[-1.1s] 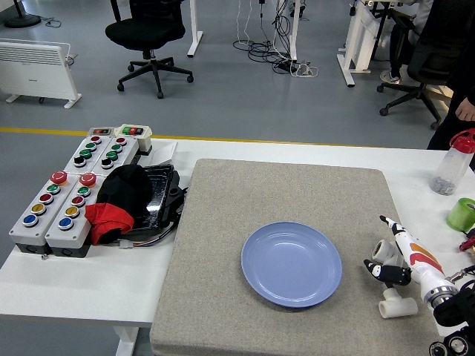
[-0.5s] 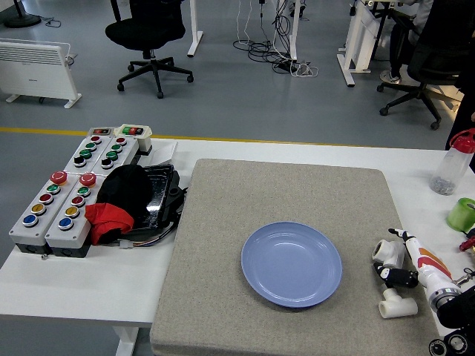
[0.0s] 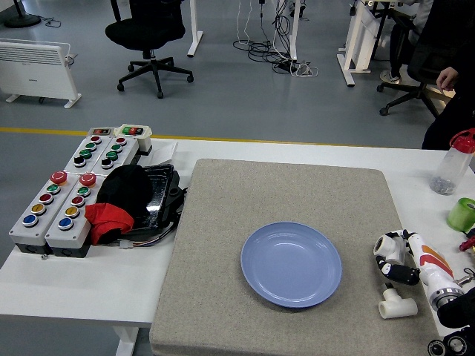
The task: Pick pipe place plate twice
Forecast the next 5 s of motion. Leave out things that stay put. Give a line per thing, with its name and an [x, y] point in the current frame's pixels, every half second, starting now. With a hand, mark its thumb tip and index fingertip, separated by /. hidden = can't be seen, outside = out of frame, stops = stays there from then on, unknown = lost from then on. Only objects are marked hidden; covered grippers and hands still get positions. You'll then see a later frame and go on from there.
large white pipe tee fitting: [390, 248] [348, 238] [283, 252] [264, 262] stops
white pipe tee with protruding metal thread: [396, 303] [396, 303] [396, 303] [396, 303] [396, 303] [396, 303] [396, 303] [396, 303] [397, 302] [395, 297] [379, 282]
five-fingered robot hand: [378, 257]/[385, 235] [337, 249]/[341, 224] [275, 265]/[274, 235] [256, 274]/[255, 231] [286, 263]/[296, 208] [345, 272]/[356, 217] [370, 309]/[375, 252] [376, 320]/[378, 270] [379, 318]/[381, 276] [377, 313]/[379, 276] [361, 297]/[361, 262]
human hand: [439, 85]/[440, 90] [413, 82]/[415, 88] [396, 76]/[399, 82] [404, 80]/[407, 86] [413, 84]/[416, 91] [415, 80]/[418, 86] [419, 72]/[421, 77] outside outside outside outside

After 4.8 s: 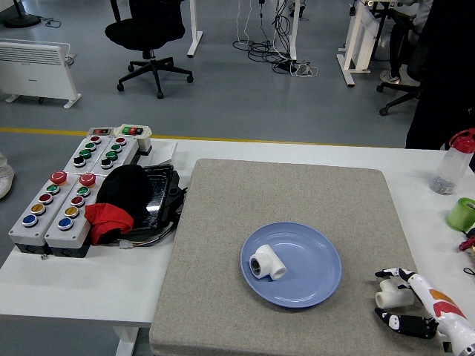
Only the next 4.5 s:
white pipe tee with protruding metal thread: [393, 294] [356, 263] [312, 260] [312, 272] stops
five-fingered robot hand: [376, 309]/[376, 274] [340, 280]/[338, 244] [299, 279]/[293, 245] [304, 276]/[300, 226] [305, 217]/[304, 172] [315, 153]/[289, 127] [342, 71]/[291, 42] [368, 27]/[319, 16] [382, 1]/[336, 0] [379, 2]/[338, 0]

